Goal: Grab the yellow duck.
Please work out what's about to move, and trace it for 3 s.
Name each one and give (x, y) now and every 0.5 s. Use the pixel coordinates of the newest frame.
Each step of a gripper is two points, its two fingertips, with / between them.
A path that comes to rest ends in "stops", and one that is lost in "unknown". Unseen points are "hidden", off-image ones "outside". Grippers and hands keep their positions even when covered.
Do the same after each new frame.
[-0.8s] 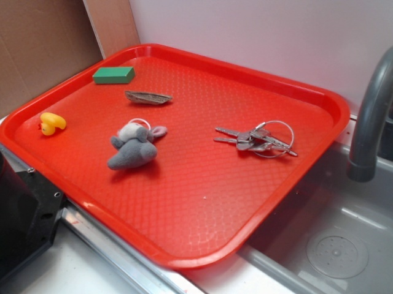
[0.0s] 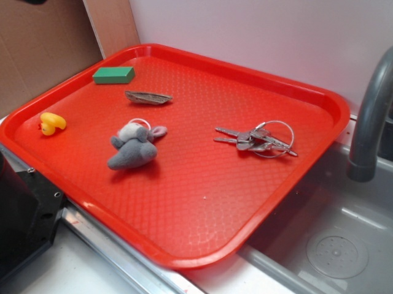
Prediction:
yellow rubber duck: (52, 124) (52, 124) (52, 124) (50, 124) (39, 125) stops
robot's right gripper: outside/(35, 1) outside/(33, 7) (55, 47)/(85, 59) (56, 117)/(79, 133) (36, 123)/(59, 139) (31, 123)/(55, 139) (37, 130)/(58, 146)

